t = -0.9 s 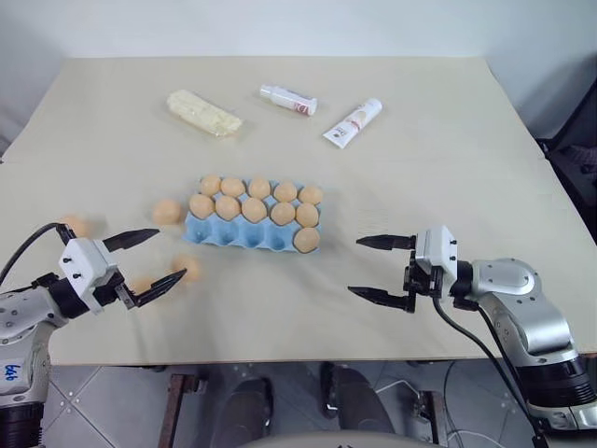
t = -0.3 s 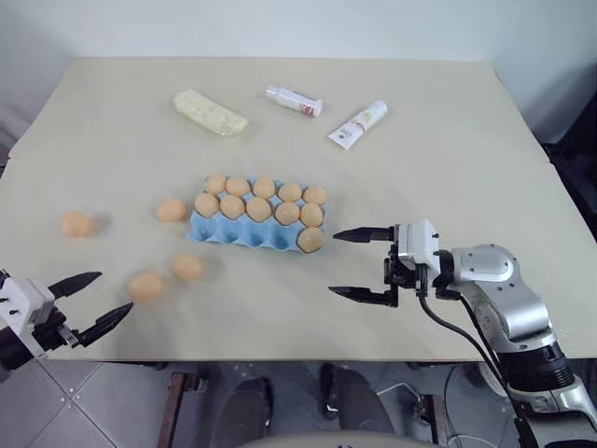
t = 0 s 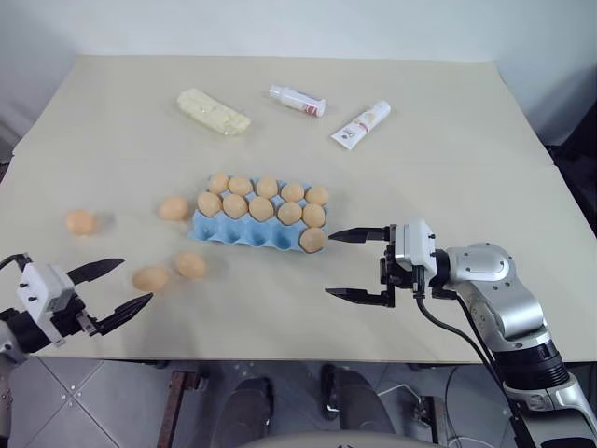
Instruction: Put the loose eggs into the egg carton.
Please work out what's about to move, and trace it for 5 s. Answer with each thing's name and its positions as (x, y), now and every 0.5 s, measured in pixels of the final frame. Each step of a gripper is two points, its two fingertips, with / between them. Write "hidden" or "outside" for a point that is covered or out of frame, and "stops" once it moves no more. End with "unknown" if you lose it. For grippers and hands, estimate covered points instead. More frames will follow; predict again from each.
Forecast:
brown egg: (188, 267) (184, 268) (188, 257) (236, 225) (270, 222) (276, 229) (282, 236) stops
brown egg: (150, 278) (152, 274) (162, 269) (209, 236) (242, 228) (249, 229) (255, 231) stops
brown egg: (172, 210) (172, 210) (172, 210) hidden (175, 208) (173, 209) (172, 210) (176, 208) (174, 208) (173, 208) (180, 184)
left gripper: (125, 259)/(154, 293) (169, 249)/(190, 281) (184, 244)/(201, 266) (232, 212)/(247, 238) (225, 210)/(243, 238) (162, 220)/(190, 249) (99, 231)/(137, 261) (98, 233)/(143, 251) (138, 194)/(179, 208) (168, 194)/(198, 205) (185, 168)/(204, 180)
right gripper: (327, 237)/(325, 289) (328, 238)/(323, 290) (328, 235)/(320, 287) (327, 236)/(319, 287) (327, 236)/(320, 288) (322, 232)/(315, 285) (317, 228)/(311, 283) (315, 230)/(310, 284) (320, 225)/(310, 276) stops

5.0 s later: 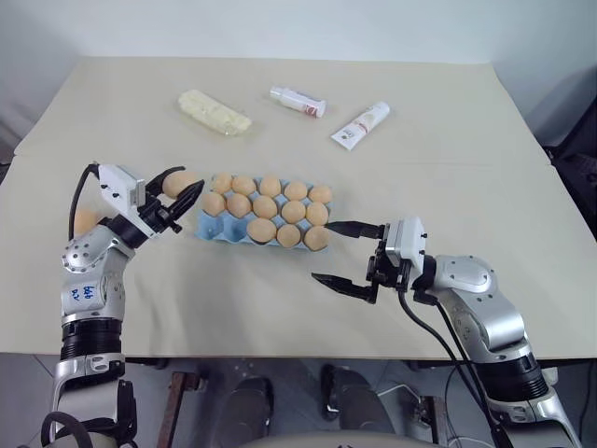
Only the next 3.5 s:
brown egg: (180, 184) (228, 229) (229, 230) (229, 230) (229, 230) (231, 229) (236, 228) (229, 230)
brown egg: (84, 221) (79, 223) hidden hidden hidden (75, 222) (128, 202) (198, 206)
left gripper: (185, 168)/(204, 180) (236, 208)/(252, 237) (154, 209)/(187, 241) (100, 210)/(156, 228) (47, 210)/(126, 216) (7, 213)/(99, 209) (114, 189)/(146, 196) (200, 190)/(217, 206)
right gripper: (324, 225)/(311, 273) (336, 221)/(320, 269) (331, 222)/(317, 272) (324, 227)/(311, 277) (316, 232)/(305, 282) (311, 236)/(300, 286) (314, 238)/(303, 287) (317, 238)/(304, 286)

